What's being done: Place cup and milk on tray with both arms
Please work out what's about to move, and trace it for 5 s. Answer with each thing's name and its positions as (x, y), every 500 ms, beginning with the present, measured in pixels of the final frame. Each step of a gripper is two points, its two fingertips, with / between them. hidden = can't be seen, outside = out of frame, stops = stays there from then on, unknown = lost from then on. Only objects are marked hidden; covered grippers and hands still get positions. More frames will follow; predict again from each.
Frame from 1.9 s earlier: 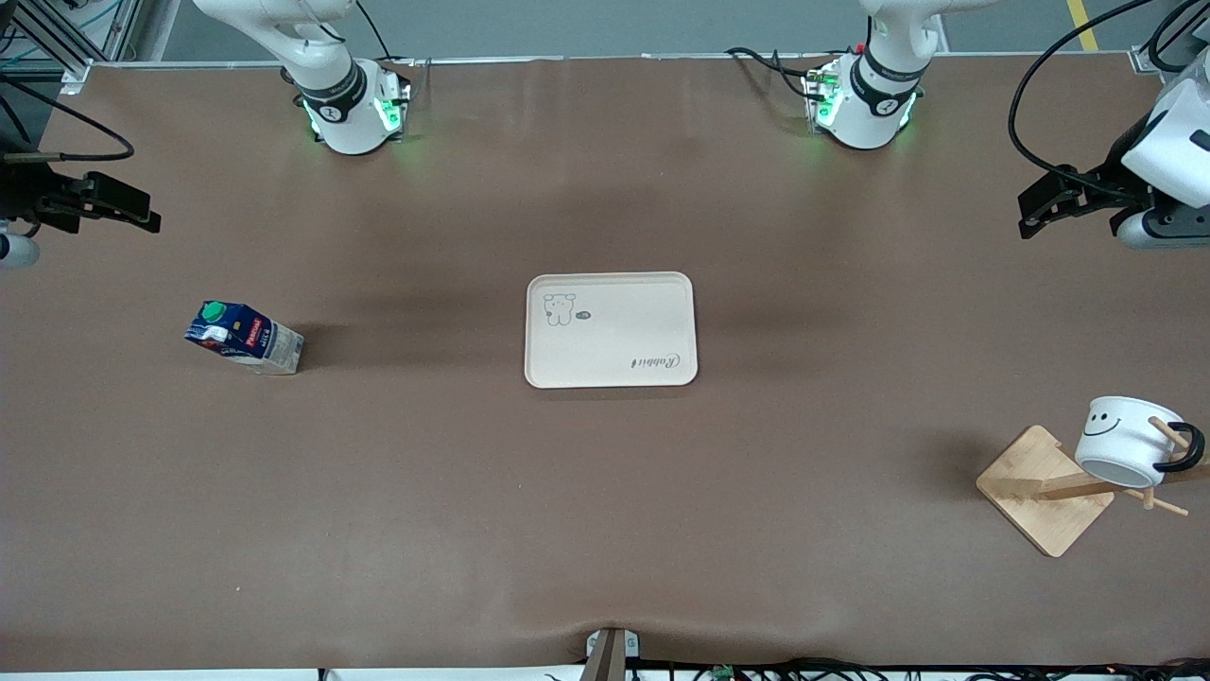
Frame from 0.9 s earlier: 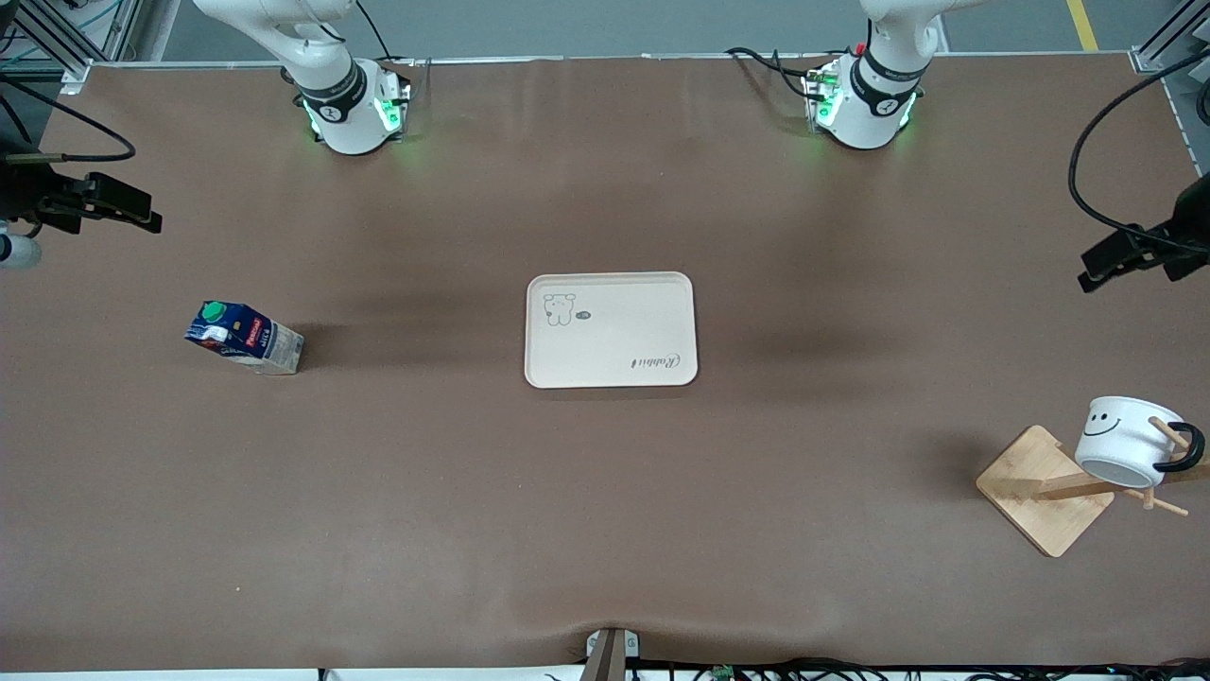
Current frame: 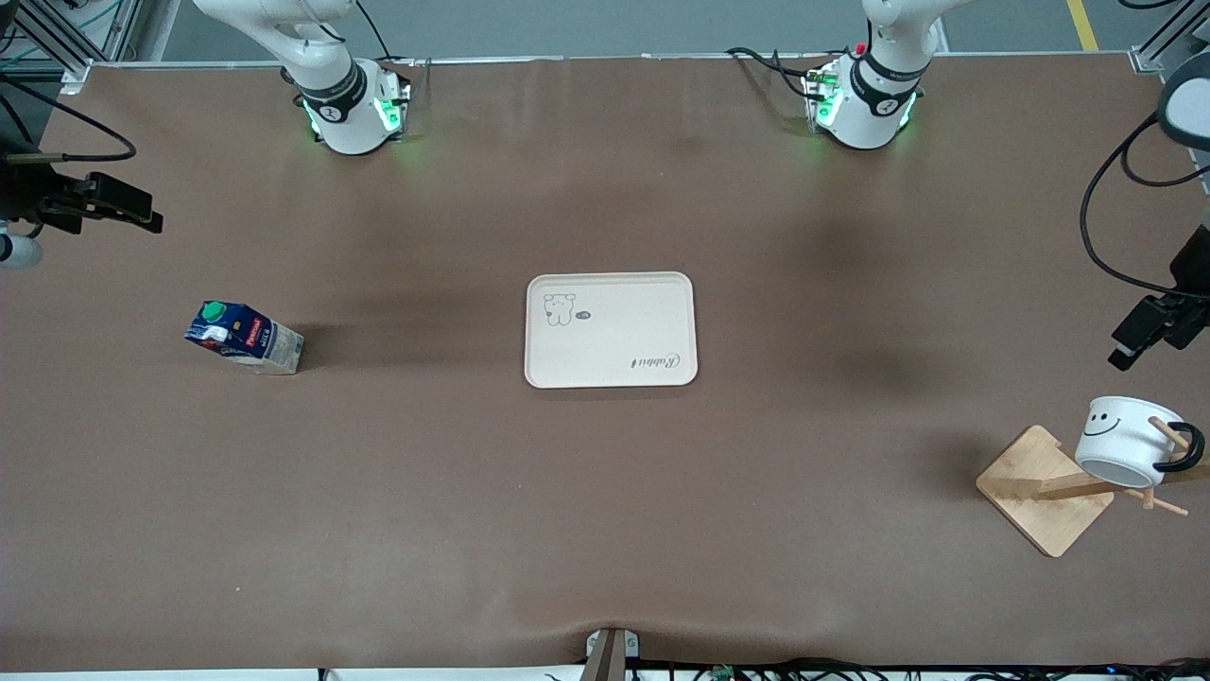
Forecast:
white smiley mug: (1132, 441) (1132, 442) (1132, 444) (1134, 447) (1133, 448) (1121, 433) (1080, 411) (998, 381) (915, 351) (834, 320) (753, 290)
robot's left gripper: (1121, 364)/(1173, 345) (1111, 385)/(1159, 364) (1113, 417)/(1158, 397) (1110, 429)/(1131, 421) (1111, 429)/(1119, 426) (1106, 424)/(1110, 423) (1081, 394)/(1085, 393) (981, 361)/(986, 360) (898, 326)/(903, 325) (822, 297)/(826, 296) (734, 267)/(738, 266)

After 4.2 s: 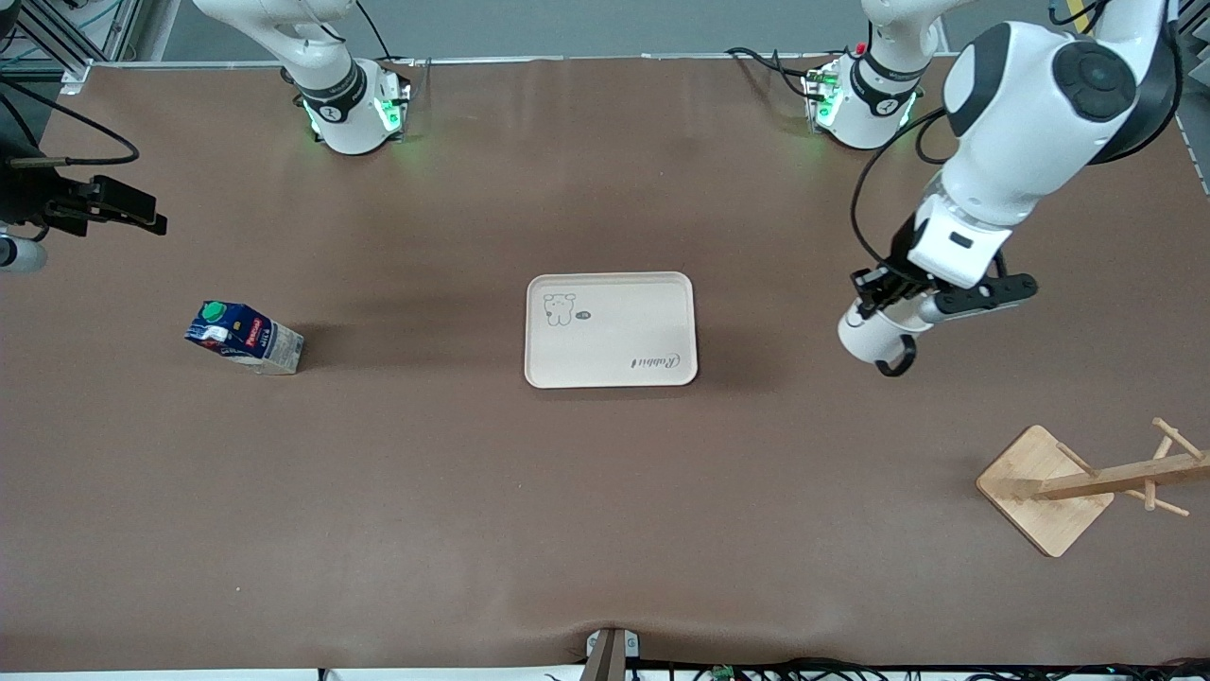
white smiley mug: (877, 337) (796, 307) (715, 276) (677, 291) (668, 297) stops
robot's left gripper: (866, 313)/(870, 312) (780, 283)/(784, 282) (701, 259)/(705, 257) (658, 273)/(662, 271) (648, 291)/(651, 289) (647, 293)/(651, 291) (636, 312)/(659, 300) (658, 349)/(709, 322) (815, 361)/(876, 333) (917, 318)/(989, 292) (1001, 268)/(1086, 249)
robot's right gripper: (88, 228)/(162, 227) (88, 228)/(162, 227) (90, 229)/(163, 228) (97, 236)/(170, 234) (118, 247)/(189, 244) (141, 242)/(211, 237) (161, 241)/(230, 241) (157, 298)/(225, 302) (169, 318)/(230, 324) (180, 322)/(238, 328) (203, 324)/(244, 329)

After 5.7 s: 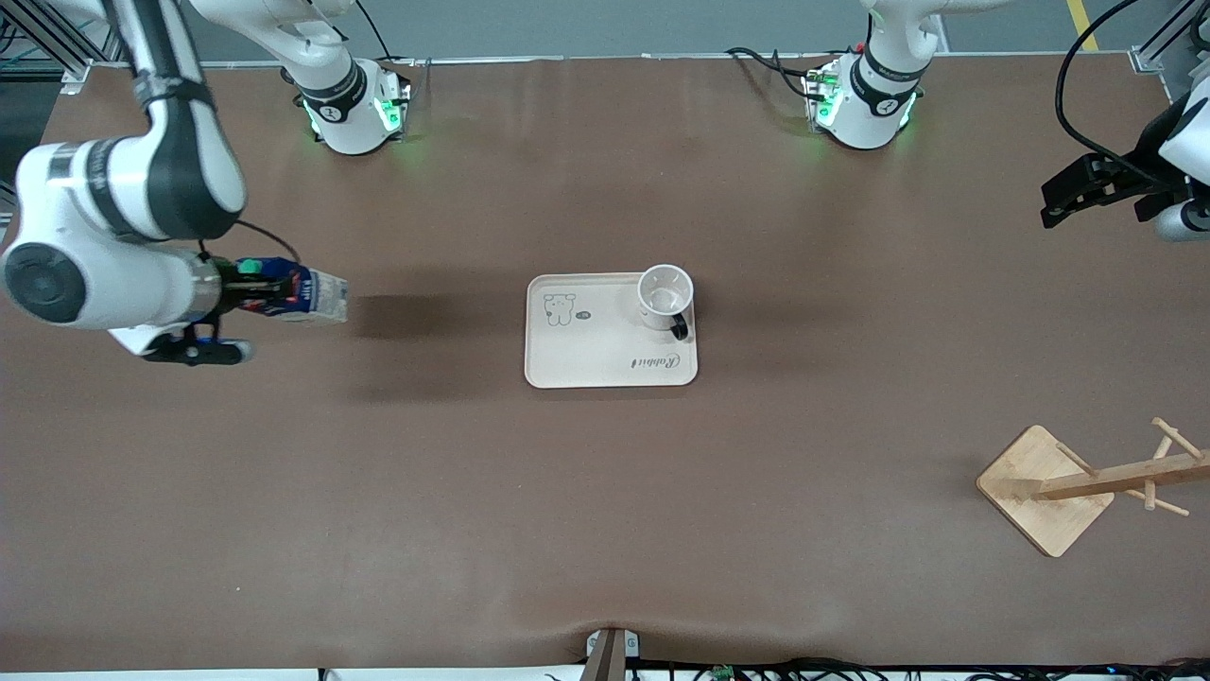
blue milk carton: (291, 291) (390, 291) (483, 300) (537, 313) (545, 317) stops
robot's left gripper: (1048, 220)/(1134, 214) (1055, 230)/(1142, 224) stops
robot's right gripper: (244, 285)/(284, 287) (357, 267)/(399, 266) (472, 283)/(512, 287) (510, 303)/(548, 308) (529, 306)/(566, 309) (520, 304)/(574, 310) (525, 308)/(580, 313) (523, 301)/(580, 306) (455, 267)/(522, 277) (354, 238)/(426, 254) (227, 233)/(298, 241)

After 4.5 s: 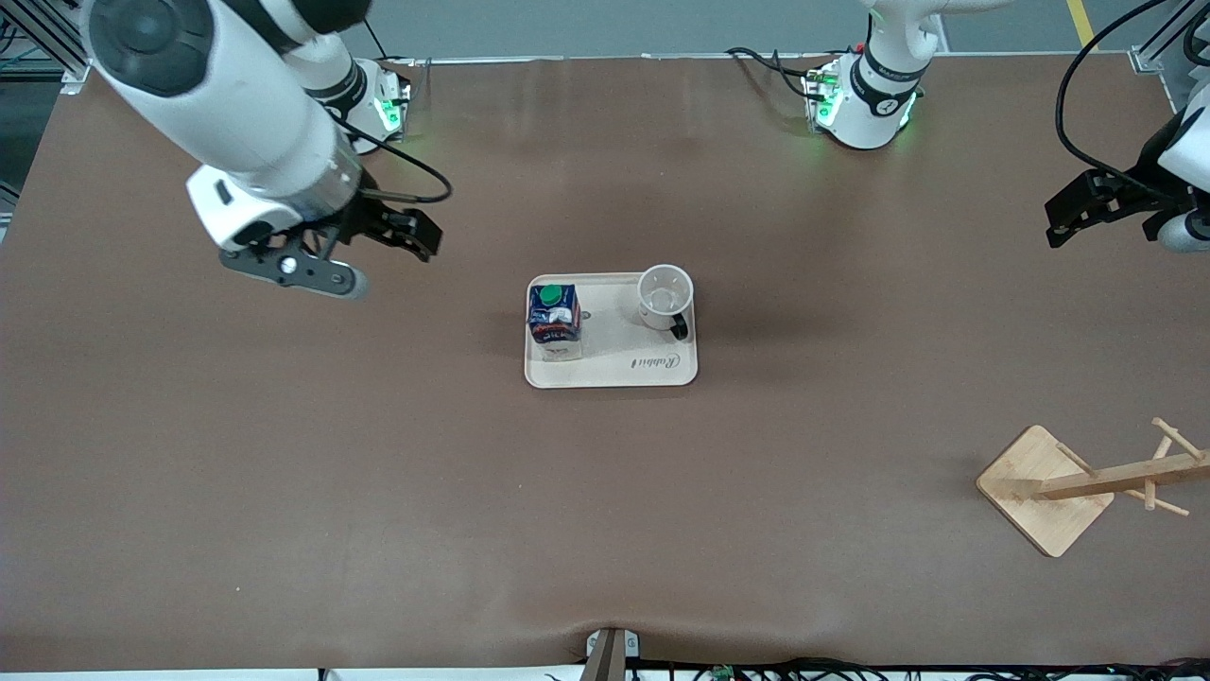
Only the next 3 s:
robot's left gripper: (1055, 240)/(1142, 234) (1058, 236)/(1147, 230) (1060, 235)/(1149, 228) (1053, 225)/(1140, 220) (1048, 220)/(1135, 216) stops
robot's right gripper: (350, 237)/(423, 252) (222, 233)/(293, 241) (97, 234)/(168, 235) (62, 227)/(142, 228) (66, 223)/(146, 224) stops

